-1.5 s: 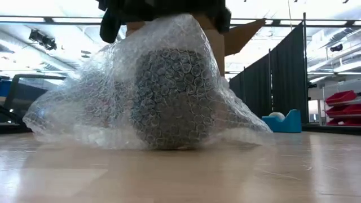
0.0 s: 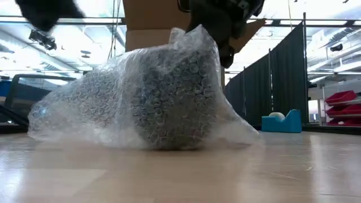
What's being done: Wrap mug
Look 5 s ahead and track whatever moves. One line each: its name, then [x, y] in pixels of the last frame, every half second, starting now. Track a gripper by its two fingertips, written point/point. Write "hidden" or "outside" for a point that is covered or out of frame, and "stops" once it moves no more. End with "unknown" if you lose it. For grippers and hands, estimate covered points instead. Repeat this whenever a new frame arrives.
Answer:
black mug: [175, 100] [187, 100] [199, 100] [205, 101] [208, 101] [213, 101] [213, 101] [215, 101] [217, 101] stops
bubble wrap sheet: [147, 96] [154, 99] [161, 103] [163, 102] [163, 101] [164, 100] [164, 100] [169, 103] stops
left gripper: [86, 17]/[81, 19] [125, 52]/[120, 55] [164, 86]/[160, 91] [148, 69]/[144, 73] [118, 40]/[115, 42] [94, 17]/[90, 17] [93, 18]/[90, 18] [92, 20]/[89, 20] [93, 23]/[89, 23] stops
right gripper: [187, 51]/[193, 54] [198, 60]/[204, 62] [208, 70]/[214, 70] [215, 72]/[222, 72] [222, 73]/[228, 73] [228, 71]/[235, 71] [201, 39]/[206, 39] [221, 70]/[227, 70] [225, 51]/[231, 51] [209, 38]/[214, 38] [221, 77]/[227, 77]

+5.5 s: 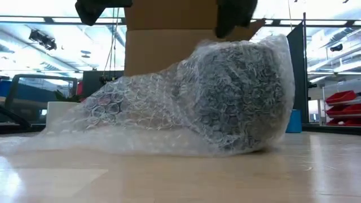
black mug: [236, 99] [246, 96] [252, 96] [257, 96] [264, 98] [272, 99] [276, 100] [274, 100] [272, 100] [269, 100] [262, 100]
bubble wrap sheet: [173, 104] [179, 104] [183, 104] [184, 108] [182, 124] [180, 139] [179, 148] [174, 147] [169, 146] [160, 144] [153, 140]
left gripper: [93, 25]/[89, 25] [93, 25]/[89, 25] [92, 25]/[89, 25] [95, 25]/[91, 27] [109, 25]/[103, 36] [124, 24]/[115, 45] [108, 19]/[83, 44] [91, 69]/[70, 90] [84, 106]/[61, 123] [95, 118]/[69, 129] [112, 119]/[97, 125]
right gripper: [218, 37]/[223, 38] [240, 68]/[247, 68] [243, 68]/[251, 68] [238, 54]/[245, 55] [249, 75]/[260, 76] [261, 96]/[276, 96] [268, 109]/[285, 109] [266, 108]/[283, 108] [265, 107]/[282, 107] [256, 93]/[270, 94] [234, 59]/[242, 60]

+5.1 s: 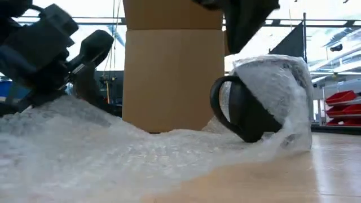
black mug: [261, 100] [261, 100] [261, 100] [261, 100] [261, 100] [221, 102] [181, 105] stops
bubble wrap sheet: [151, 140] [138, 127] [182, 90] [191, 94] [135, 116] [127, 117] [180, 76] [178, 75] [180, 75] [180, 76] [178, 74]
left gripper: [116, 120]/[103, 124] [130, 70]/[124, 75] [175, 27]/[168, 32] [183, 50]/[175, 58] [167, 50]/[161, 56] [133, 76]/[125, 82] [134, 54]/[115, 74] [124, 64]/[99, 69] [121, 67]/[97, 69] [121, 68]/[98, 71] [111, 68]/[80, 63]
right gripper: [230, 52]/[237, 53] outside outside outside [318, 95]/[324, 99] [240, 108]/[261, 114] [192, 107]/[210, 110] outside outside outside [262, 32]/[266, 46]

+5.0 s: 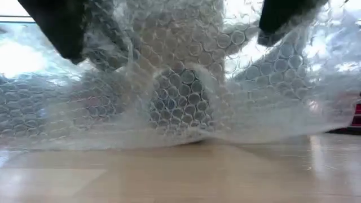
bubble wrap sheet: [178, 74] [172, 73] [169, 73] [166, 73] [163, 72] [160, 72] [160, 72] [179, 74] [204, 76] [229, 78] [230, 81]
left gripper: [111, 68]/[80, 63] [99, 39]/[81, 74] [34, 17]/[18, 63] outside outside [4, 53]/[1, 59] [13, 52]/[8, 59] [56, 43]/[51, 50] [107, 33]/[104, 38] [159, 22]/[156, 27] [179, 25]/[176, 29]
right gripper: [262, 32]/[266, 46] [250, 29]/[259, 32] [244, 27]/[253, 31] [237, 26]/[246, 29] [230, 15]/[238, 19] [224, 7]/[232, 10] [224, 7]/[231, 11] [234, 13]/[242, 17] [248, 21]/[255, 24] [262, 28]/[269, 31] [265, 39]/[272, 42]

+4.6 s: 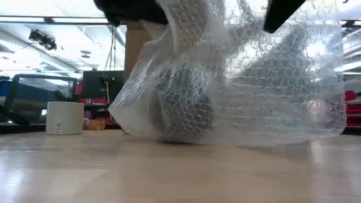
black mug: [181, 105] [182, 105] [183, 105] [183, 105] [183, 105] [184, 105] [187, 105] stops
bubble wrap sheet: [234, 79] [229, 82] [224, 85] [221, 84] [215, 82] [209, 81] [204, 78] [203, 78] [203, 80] [204, 83] [203, 90]
left gripper: [169, 20]/[166, 24] [182, 26]/[179, 31] [194, 32]/[192, 37] [199, 37]/[196, 42] [199, 41]/[197, 47] [199, 34]/[196, 39] [199, 12]/[195, 16] [199, 7]/[195, 11] [200, 13]/[196, 17] [201, 26]/[196, 30] [200, 58]/[197, 62]
right gripper: [265, 30]/[271, 33] [265, 42]/[272, 44] [265, 53]/[272, 56] [256, 45]/[263, 48] [244, 26]/[250, 28] [238, 26]/[244, 28] [244, 30]/[250, 33] [247, 31]/[252, 33] [247, 29]/[253, 32] [246, 25]/[252, 28] [234, 16]/[241, 19]

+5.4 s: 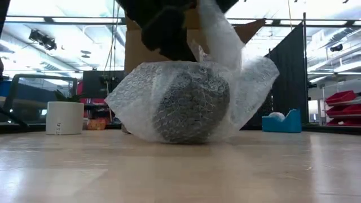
bubble wrap sheet: [195, 89] [191, 88] [191, 88] [191, 88] [189, 88] [191, 93] [190, 95] [198, 95] [209, 94] [200, 93] [195, 93]
left gripper: [201, 67]/[196, 70] [202, 66]/[198, 69] [180, 55]/[177, 58] outside [80, 19]/[76, 21] [79, 23]/[58, 42] [119, 37]/[105, 52] [157, 50]/[154, 56] [174, 57]/[170, 65] [179, 64]/[174, 70] [176, 69]/[170, 74]
right gripper: [203, 12]/[210, 16] [197, 5]/[204, 8] [191, 15]/[197, 17] [185, 26]/[190, 29] [177, 45]/[182, 48] [189, 73]/[196, 75] [193, 86]/[200, 87] [192, 87]/[199, 89] [194, 89]/[201, 90] [189, 85]/[197, 86] [186, 78]/[194, 79]

